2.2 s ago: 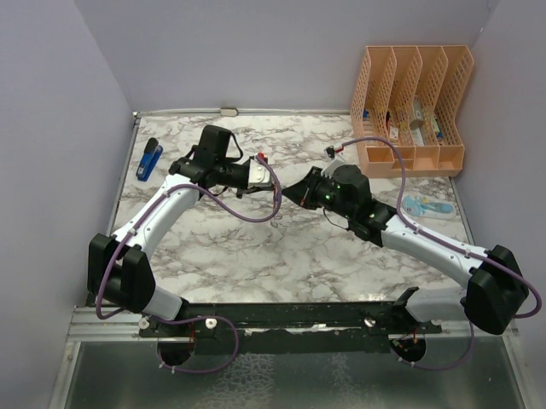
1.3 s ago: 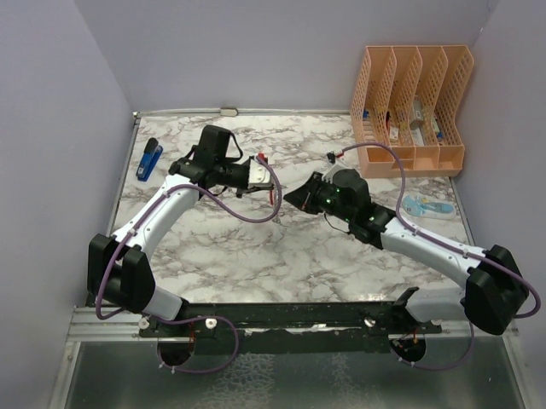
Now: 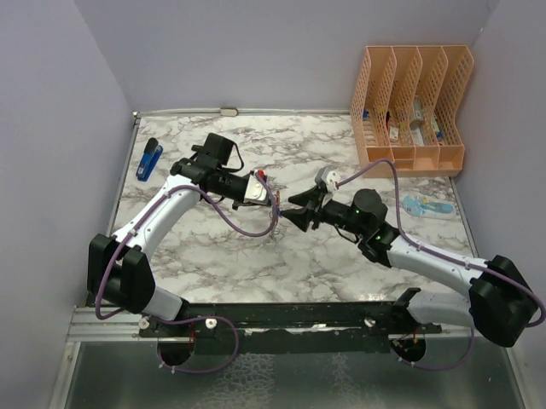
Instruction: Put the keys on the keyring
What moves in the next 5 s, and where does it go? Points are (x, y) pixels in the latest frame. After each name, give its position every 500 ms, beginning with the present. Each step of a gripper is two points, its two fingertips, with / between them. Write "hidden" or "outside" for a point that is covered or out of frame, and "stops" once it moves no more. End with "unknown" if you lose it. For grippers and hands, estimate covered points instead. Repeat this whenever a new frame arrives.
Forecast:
robot's right gripper: (281, 212)/(287, 199) (278, 211)/(284, 200) (276, 211)/(281, 202) (276, 210)/(279, 204) (276, 208)/(277, 206) (275, 208)/(275, 207) (275, 210)/(275, 209) (274, 206)/(275, 206) (278, 203)/(278, 203) stops

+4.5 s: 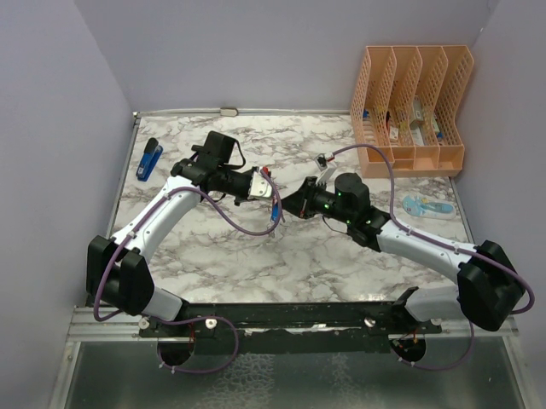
metal keyring with red handle: (276, 211) (276, 211) (275, 211) (275, 211) (276, 212) (275, 220) (282, 228) (282, 235) (280, 238) (280, 242) (281, 244)
blue-headed key: (275, 213) (274, 214) (272, 215) (271, 216) (274, 219) (279, 222) (284, 223) (283, 228) stops
robot's left gripper: (272, 197)/(272, 198) (273, 197)/(273, 198) (273, 198)/(273, 199) (273, 199)/(273, 200) (275, 202)/(275, 202) (278, 208)/(278, 209) (279, 214)/(279, 215) (281, 221)/(280, 222) stops
robot's right gripper: (277, 203)/(278, 203) (278, 202)/(279, 202) (277, 204)/(278, 204) (277, 205)/(278, 205) (276, 207)/(277, 207) (278, 211)/(281, 211) (293, 207)/(297, 205) (296, 212)/(299, 206) (290, 211)/(292, 206) (282, 219)/(285, 212) (283, 220)/(286, 215)

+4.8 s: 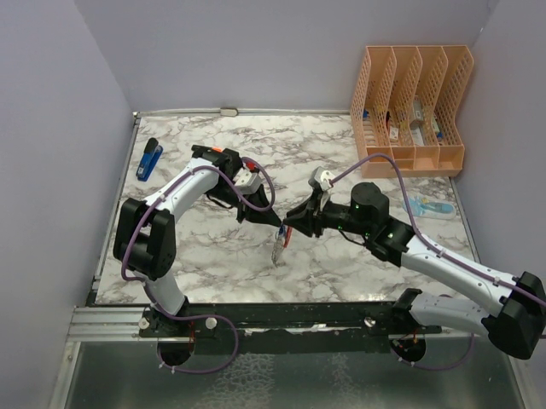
metal keyring with red handle: (281, 244) (281, 243) (281, 243) (285, 235) (293, 222) (299, 210) (301, 207) (303, 204) (299, 198) (293, 198) (292, 199)
blue-headed key: (282, 231) (282, 231) (282, 230) (288, 223) (296, 211) (304, 201) (302, 197) (301, 193) (294, 190) (287, 193) (286, 193)
robot's left gripper: (281, 223)/(281, 224) (282, 222)/(281, 223) (282, 222)/(282, 222) (287, 208)/(278, 226) (277, 164)/(271, 186) (248, 104)/(265, 136) (264, 155)/(279, 182) (273, 142)/(280, 174) (288, 172)/(290, 204) (289, 169)/(292, 192) (290, 178)/(292, 194)
robot's right gripper: (283, 220)/(286, 214) (282, 220)/(284, 215) (282, 219)/(283, 217) (285, 221)/(285, 220) (299, 189)/(301, 189) (305, 188)/(307, 188) (292, 186)/(294, 187) (299, 188)/(300, 189) (297, 179)/(298, 180) stops

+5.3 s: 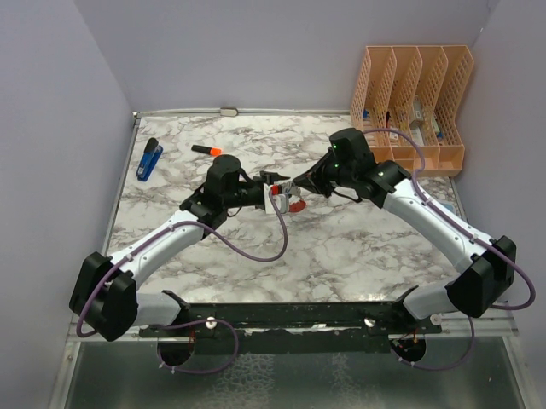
metal keyring with red handle: (293, 197) (294, 197) (294, 199) (294, 200) (294, 200) (292, 203) (290, 203) (286, 206) (284, 205) (283, 200) (283, 196)
blue-headed key: (286, 191) (287, 192) (288, 193) (288, 193) (289, 193) (290, 193) (288, 192) (283, 191) (281, 186) (281, 181) (283, 176)
robot's left gripper: (291, 179)/(292, 195) (292, 182)/(292, 192) (292, 187)/(292, 188) (291, 186)/(291, 187) (289, 186)/(289, 187) (285, 188)/(285, 189) (283, 189)/(283, 190) (279, 183)/(279, 184) (277, 184)/(277, 184) (279, 178)/(279, 178) (282, 175)/(282, 176)
robot's right gripper: (295, 181)/(296, 183) (294, 182)/(295, 184) (295, 183)/(296, 184) (295, 184)/(296, 185) (295, 184)/(296, 185) (295, 184)/(296, 186) (291, 188)/(292, 189) (286, 187)/(286, 189) (285, 187)/(285, 189) (285, 183)/(285, 184) (286, 179)/(286, 180)

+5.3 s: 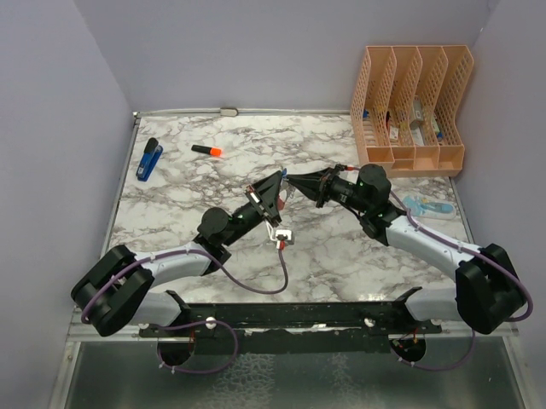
metal keyring with red handle: (284, 195) (285, 196) (287, 205) (285, 210) stops
blue-headed key: (284, 175) (284, 177) (287, 187) (286, 192) (283, 193) (283, 193) (283, 193) (284, 193) (283, 192) stops
robot's left gripper: (283, 173)/(283, 173) (281, 172)/(283, 176) (275, 181)/(278, 190) (284, 187)/(286, 199) (279, 190)/(280, 196) (278, 185)/(280, 191) (282, 190)/(283, 196) (284, 189)/(284, 196) (284, 192)/(284, 194) stops
robot's right gripper: (287, 178)/(286, 180) (288, 178)/(287, 179) (291, 184)/(291, 186) (289, 192)/(289, 194) (288, 193)/(287, 194) (287, 192)/(287, 193) stops

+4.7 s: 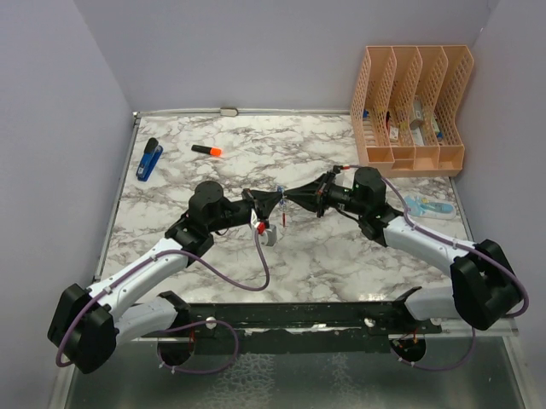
blue-headed key: (280, 192) (280, 190) (280, 190) (281, 190) (284, 194) (286, 195) (286, 196) (286, 195) (286, 198) (286, 201) (285, 202)
robot's right gripper: (284, 194)/(284, 195) (284, 189)/(283, 195) (286, 191)/(286, 198) (311, 177)/(314, 188) (327, 173)/(335, 164) (305, 192)/(310, 179) (306, 186)/(310, 173) (298, 189)/(301, 177) (293, 192)/(296, 181) (292, 195)/(294, 185) (293, 197)/(295, 186)

